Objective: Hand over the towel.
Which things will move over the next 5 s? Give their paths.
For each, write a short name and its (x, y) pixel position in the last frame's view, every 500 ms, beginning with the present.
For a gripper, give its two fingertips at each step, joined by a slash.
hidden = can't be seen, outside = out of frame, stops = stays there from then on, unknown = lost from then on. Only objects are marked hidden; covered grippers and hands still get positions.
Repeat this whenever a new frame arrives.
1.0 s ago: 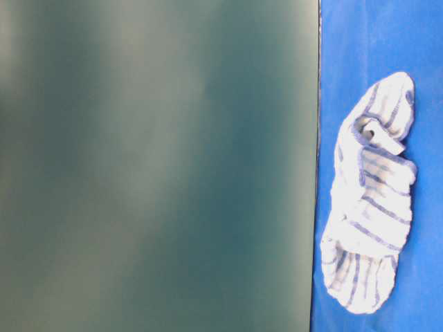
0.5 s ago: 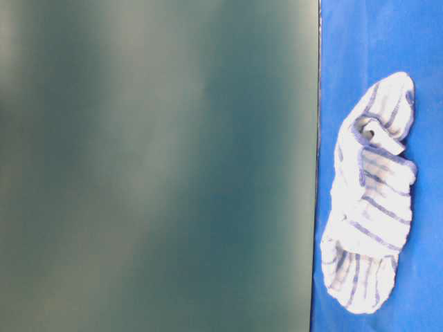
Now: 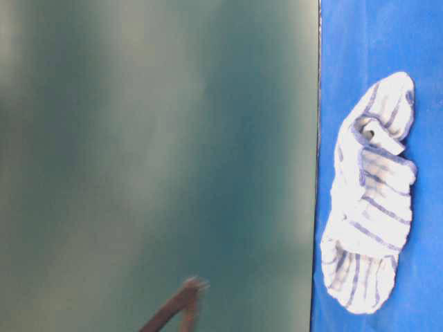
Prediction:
white towel with blue stripes: (371, 195) (371, 194) (372, 192) (328, 184) (255, 174) (182, 163) (167, 161) (173, 170) (190, 194) (181, 174) (159, 117)
left gripper: (204, 284)/(195, 280) (338, 237)/(331, 237) (374, 238)/(367, 236) (329, 231)/(322, 228) (231, 218)/(226, 216) (132, 205)/(129, 203) (111, 203)/(108, 201) (109, 204)/(106, 201) (105, 206)/(102, 203) (106, 209)/(98, 206) (111, 232)/(90, 232)
right gripper: outside outside outside outside outside outside (139, 78)/(129, 74) (149, 144)/(145, 139) (164, 190)/(161, 183) (157, 166)/(153, 159) (136, 97)/(133, 91)

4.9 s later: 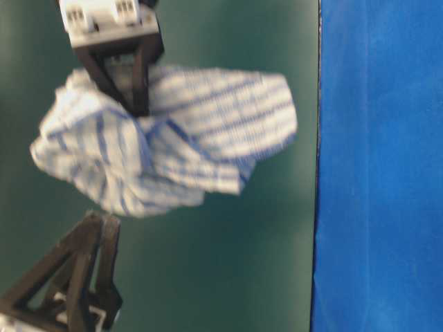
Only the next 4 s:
white towel with blue stripes: (163, 137) (159, 72) (238, 111) (366, 135) (395, 142) (400, 147) stops
left gripper: (113, 217)/(93, 214) (105, 269)/(84, 279) (102, 268)/(79, 279) (101, 268)/(78, 279) (97, 267)/(73, 279) (92, 267)/(68, 279) (91, 267)/(67, 279) (85, 287)/(60, 303) outside
right gripper: (141, 118)/(138, 112) (135, 50)/(132, 45) (221, 99)/(217, 95) (377, 139)/(372, 135) (413, 149)/(407, 145) (230, 115)/(224, 112) (121, 63)/(105, 57) (116, 53)/(99, 47) outside

